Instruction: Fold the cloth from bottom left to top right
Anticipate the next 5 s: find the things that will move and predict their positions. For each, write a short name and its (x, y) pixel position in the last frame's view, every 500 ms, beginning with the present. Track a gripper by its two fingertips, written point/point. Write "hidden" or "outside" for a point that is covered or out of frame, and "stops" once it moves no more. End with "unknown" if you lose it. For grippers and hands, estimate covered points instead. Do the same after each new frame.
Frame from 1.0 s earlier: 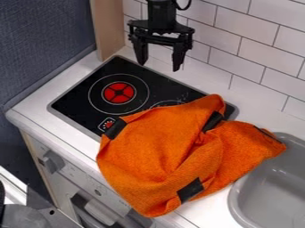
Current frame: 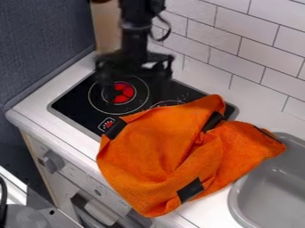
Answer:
orange cloth: (182, 152) (182, 152) (182, 152) (183, 152) (189, 149) (202, 139) (212, 129) (222, 130) stops
black robot gripper: (110, 101)/(159, 102) (114, 142)/(155, 131) (122, 170)/(151, 155) (135, 179)/(148, 171) (145, 163)/(153, 157) (169, 124)/(177, 119) (214, 97)/(223, 95) (235, 102)/(244, 100) (222, 97)/(245, 94) (208, 75)/(248, 70) (168, 67)/(209, 70)

